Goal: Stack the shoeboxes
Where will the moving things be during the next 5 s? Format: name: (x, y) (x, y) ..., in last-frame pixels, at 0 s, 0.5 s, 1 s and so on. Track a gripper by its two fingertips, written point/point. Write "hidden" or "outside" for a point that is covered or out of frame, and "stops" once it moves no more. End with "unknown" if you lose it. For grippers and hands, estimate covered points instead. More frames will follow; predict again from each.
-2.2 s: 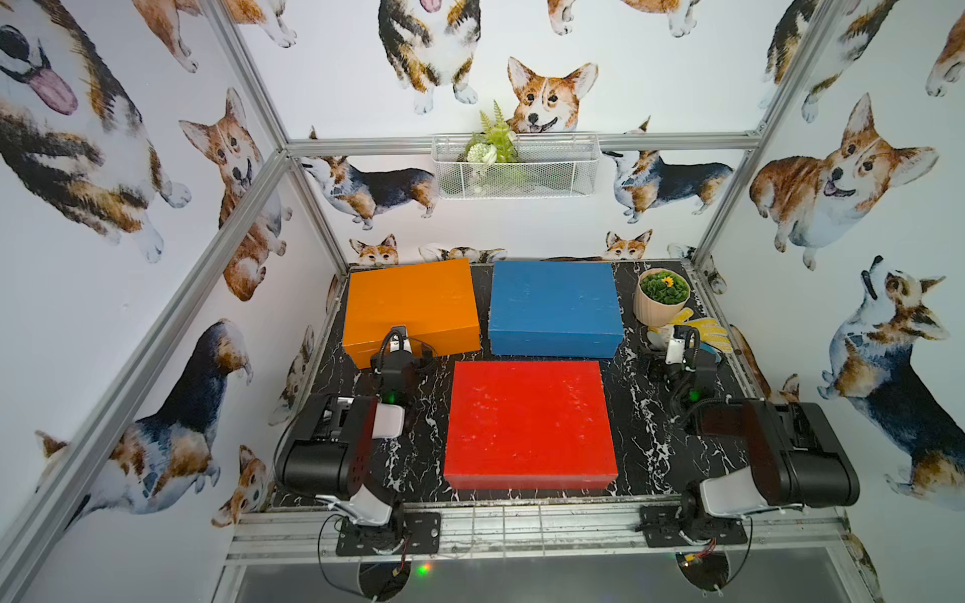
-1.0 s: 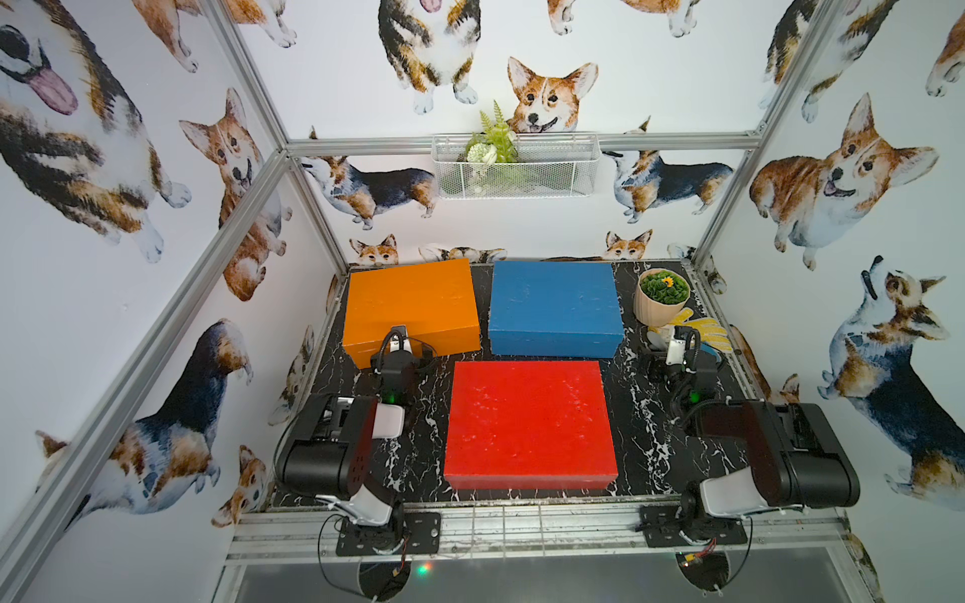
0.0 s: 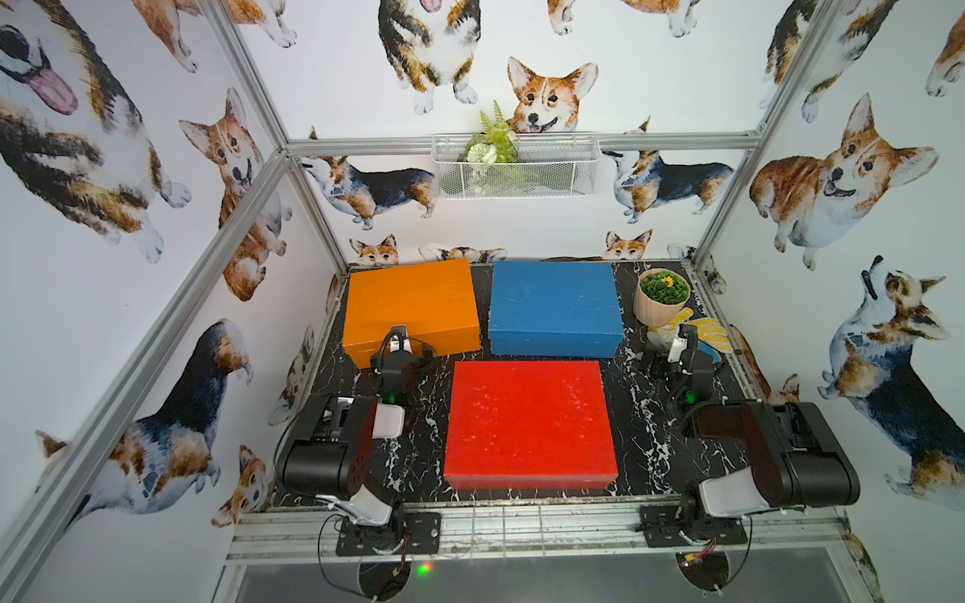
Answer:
red shoebox: (529, 424) (529, 424) (529, 424) (529, 424) (529, 424) (529, 424) (529, 424) (528, 422) (532, 421) (541, 411) (548, 381)
robot's left gripper: (384, 350)/(421, 346) (384, 350)/(421, 346) (384, 350)/(421, 346) (384, 352)/(420, 348) (364, 322)/(407, 309) (371, 382)/(405, 361) (429, 397)/(457, 380) (455, 404)/(482, 391) (463, 399)/(486, 388) (470, 392)/(493, 382) (476, 351)/(501, 341)
robot's right gripper: (649, 343)/(685, 349) (647, 345)/(683, 350) (647, 345)/(683, 350) (649, 344)/(686, 349) (692, 317)/(728, 338) (616, 338)/(648, 354) (592, 378)/(627, 390) (576, 376)/(605, 391) (571, 379)/(598, 392) (581, 375)/(607, 388) (592, 342)/(620, 356)

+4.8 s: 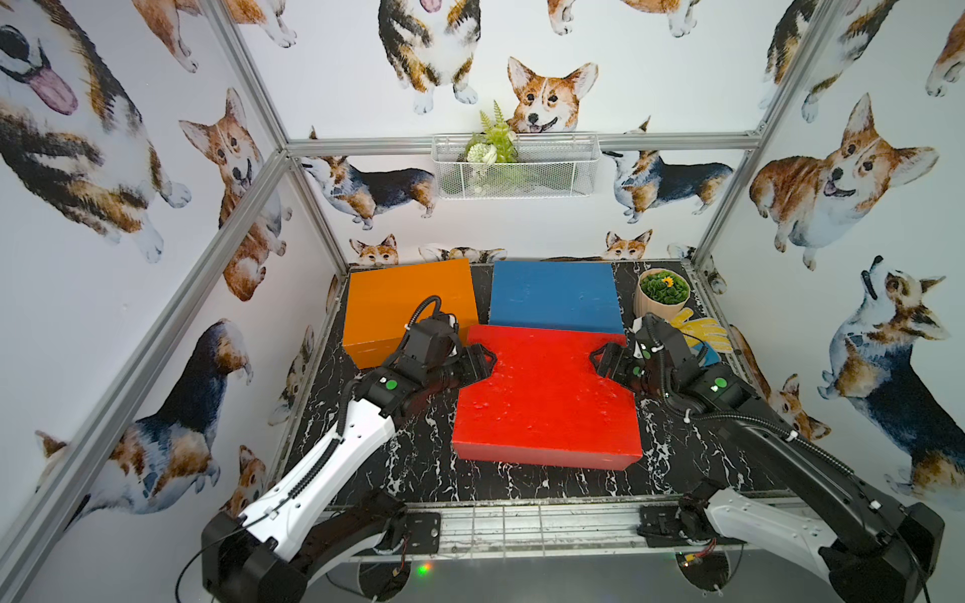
red shoebox: (546, 398) (555, 341) (562, 300) (561, 284) stops
robot's left gripper: (473, 369)/(498, 359) (490, 308)/(514, 296) (505, 259)/(528, 248) (502, 260)/(523, 248) (502, 260)/(525, 247) (493, 263)/(519, 247) (488, 257)/(514, 240) (478, 273)/(504, 255) (492, 288)/(517, 271) (477, 284)/(502, 265) (401, 284)/(422, 258)
robot's right gripper: (590, 356)/(617, 370) (599, 301)/(629, 317) (600, 249)/(629, 262) (592, 248)/(618, 259) (587, 241)/(618, 253) (589, 247)/(619, 262) (596, 238)/(626, 254) (605, 243)/(636, 260) (599, 248)/(626, 265) (600, 240)/(630, 257) (583, 235)/(621, 247)

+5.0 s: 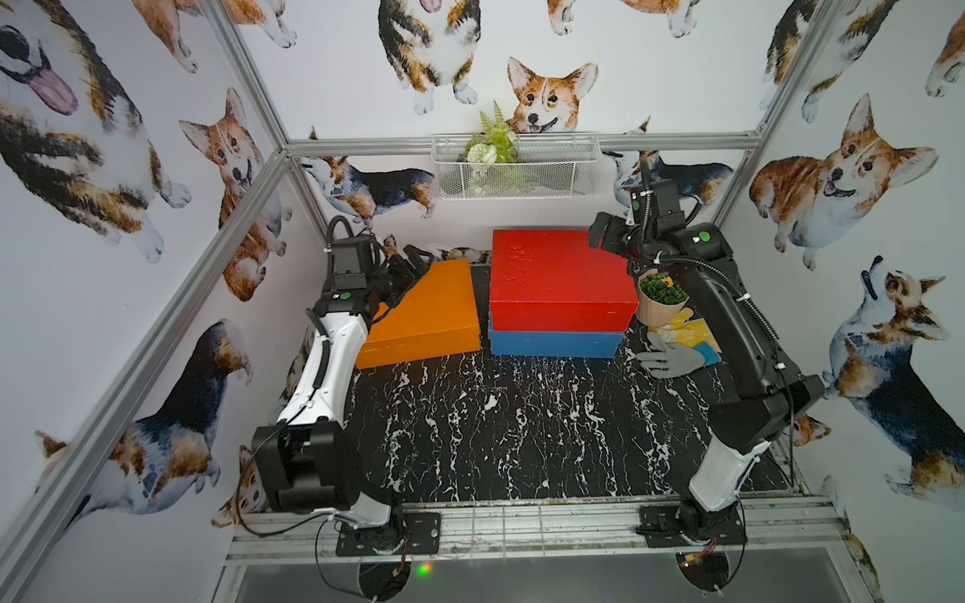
orange shoebox: (412, 312) (412, 312) (412, 312) (412, 312) (410, 309) (397, 314) (394, 316) (394, 317) (399, 320) stops
robot's left gripper: (409, 281)/(431, 256) (341, 326)/(360, 295) (333, 336)/(354, 305) (336, 339)/(356, 309) (343, 340)/(361, 310) (349, 345)/(370, 316) (317, 304)/(344, 278) (322, 310)/(350, 288) (338, 332)/(367, 311) (336, 357)/(368, 331) (321, 309)/(353, 285)
robot's right gripper: (590, 231)/(628, 244) (470, 307)/(511, 301) (440, 312)/(475, 308) (447, 324)/(481, 321) (443, 323)/(475, 322) (424, 352)/(457, 347) (431, 332)/(467, 329) (427, 330)/(462, 329) (420, 343)/(454, 342) (427, 370)/(463, 365) (423, 336)/(460, 335)

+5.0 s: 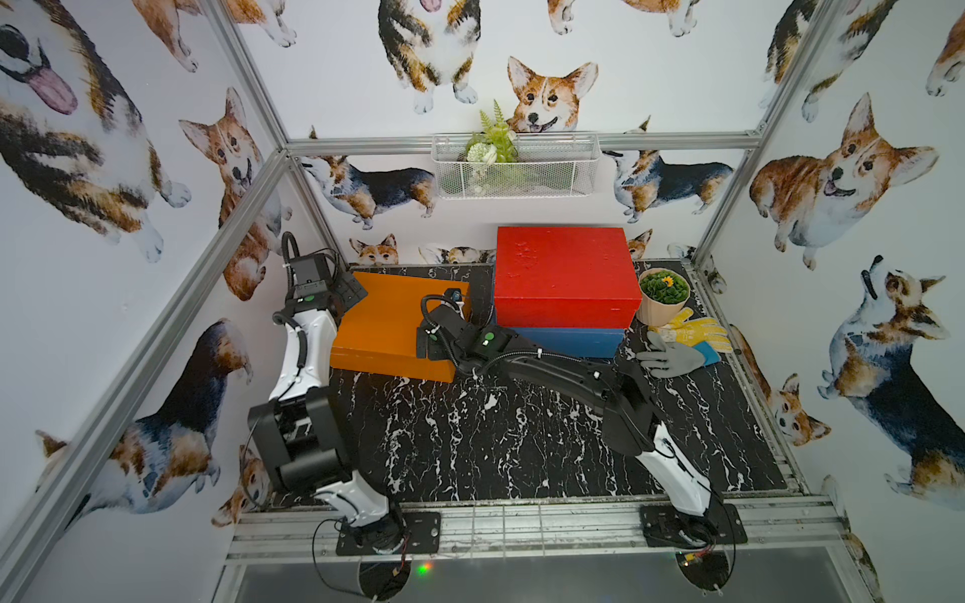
orange shoebox: (397, 327) (398, 329) (402, 335) (405, 360) (425, 383) (442, 389) stops
robot's left gripper: (321, 312)/(353, 287) (323, 298)/(354, 279) (337, 314)/(366, 295) (335, 349)/(364, 327) (346, 388)/(378, 360) (371, 387)/(406, 363) (365, 389)/(399, 363) (364, 396)/(395, 368) stops
robot's right gripper: (422, 337)/(460, 336) (429, 336)/(465, 336) (426, 342)/(461, 342) (433, 369)/(470, 366) (455, 387)/(491, 385) (480, 393)/(516, 394) (493, 374)/(528, 378) (498, 366)/(532, 370) (488, 374)/(522, 377) (487, 372)/(520, 377) (478, 381)/(513, 383)

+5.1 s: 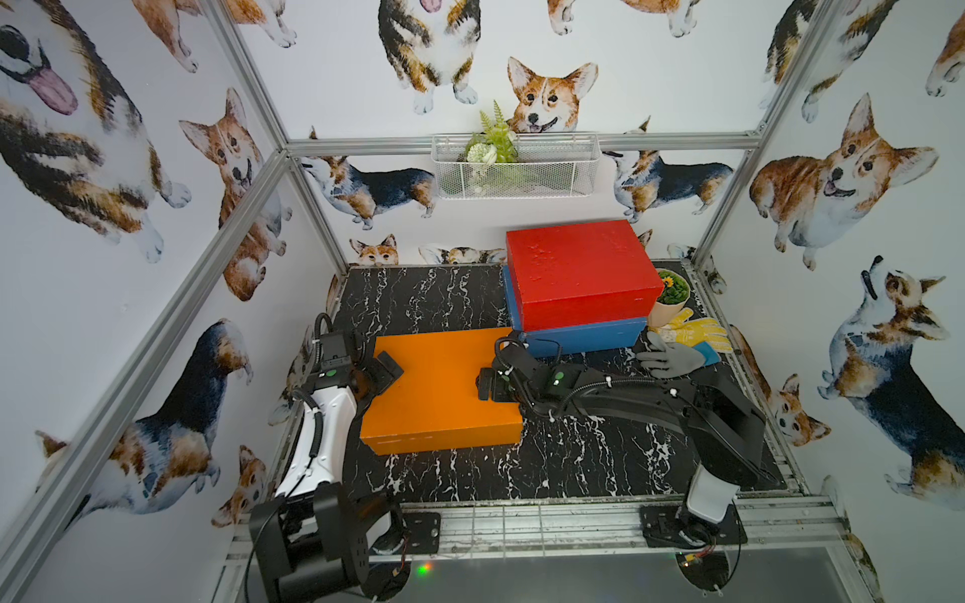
orange shoebox: (443, 390) (443, 390) (439, 392) (430, 379) (433, 346) (489, 308) (574, 282) (594, 279) (596, 265) (601, 253) (604, 248)
robot's left gripper: (369, 398)/(397, 369) (373, 395)/(400, 367) (370, 399)/(396, 372) (352, 381)/(382, 354) (338, 340)/(372, 313) (403, 304)/(447, 291) (499, 256)/(539, 248) (521, 249)/(560, 241) (524, 242)/(563, 230) stops
robot's right gripper: (479, 381)/(514, 383) (477, 379)/(512, 381) (475, 372)/(507, 372) (468, 361)/(500, 361) (467, 322)/(503, 321) (524, 291)/(562, 290) (613, 265)/(652, 273) (631, 262)/(665, 276) (633, 245)/(665, 260) (631, 223)/(666, 239) (638, 209)/(672, 225)

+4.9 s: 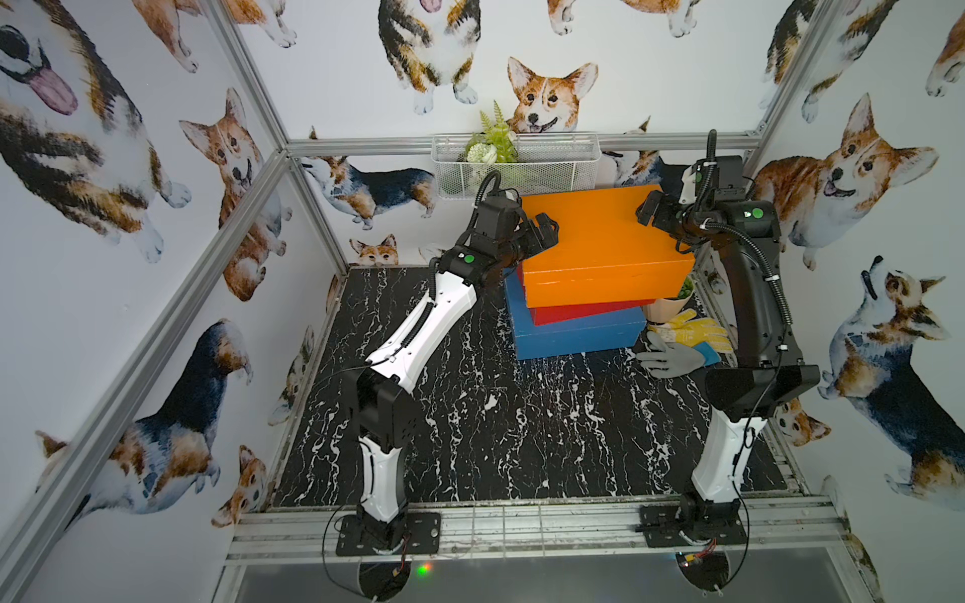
orange shoebox: (605, 247) (603, 252) (603, 252) (603, 252) (603, 252) (600, 256) (598, 262) (596, 266) stops
robot's left gripper: (526, 243)/(559, 227) (521, 246)/(550, 228) (494, 245)/(519, 224) (461, 275)/(479, 258) (494, 273)/(510, 258) (505, 272)/(521, 257) (500, 289)/(517, 273) (492, 296)/(510, 280) (492, 297)/(510, 281) (491, 299)/(510, 282) (479, 292)/(499, 273)
robot's right gripper: (637, 211)/(671, 227) (647, 214)/(681, 232) (688, 217)/(716, 236) (703, 272)/(714, 287) (673, 267)/(680, 279) (656, 272)/(663, 283) (654, 276)/(662, 287) (647, 275)/(655, 286) (649, 277)/(659, 289) (651, 277)/(661, 290) (661, 273)/(672, 288)

